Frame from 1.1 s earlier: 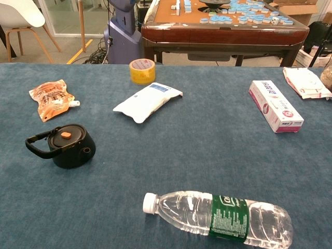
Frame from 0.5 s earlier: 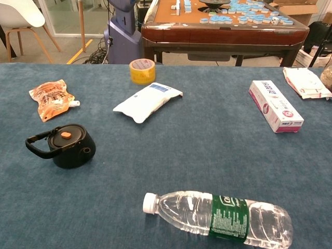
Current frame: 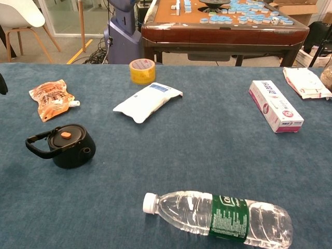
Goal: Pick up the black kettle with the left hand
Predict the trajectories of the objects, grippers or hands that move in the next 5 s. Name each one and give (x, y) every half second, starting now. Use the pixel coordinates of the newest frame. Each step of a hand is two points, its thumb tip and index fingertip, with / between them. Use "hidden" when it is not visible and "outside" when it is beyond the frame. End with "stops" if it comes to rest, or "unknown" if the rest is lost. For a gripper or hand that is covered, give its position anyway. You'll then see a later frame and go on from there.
left robot hand: (0, 127)/(4, 93) (5, 144)/(29, 116) (19, 153)/(44, 130) (32, 160)/(53, 137) (36, 163)/(51, 142) (36, 165)/(43, 145) (47, 163)/(51, 144) (53, 168)/(55, 149) (51, 174)/(51, 154) (51, 182)/(46, 161) (52, 189)/(42, 171)

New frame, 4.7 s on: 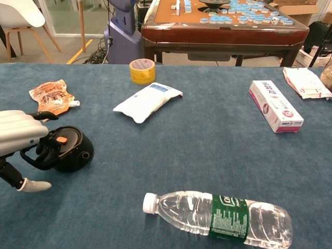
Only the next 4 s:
black kettle: (65, 149) (65, 152) (65, 153) (61, 155) (45, 141) (31, 126) (27, 120) (27, 118) (24, 116)
left robot hand: (51, 186)/(44, 165) (52, 191)/(41, 174) (60, 183)/(43, 164) (67, 159)/(49, 148) (58, 125)/(43, 119) (43, 96)/(28, 97) (35, 80)/(21, 88) (35, 79)/(22, 87) (37, 81)/(22, 87)

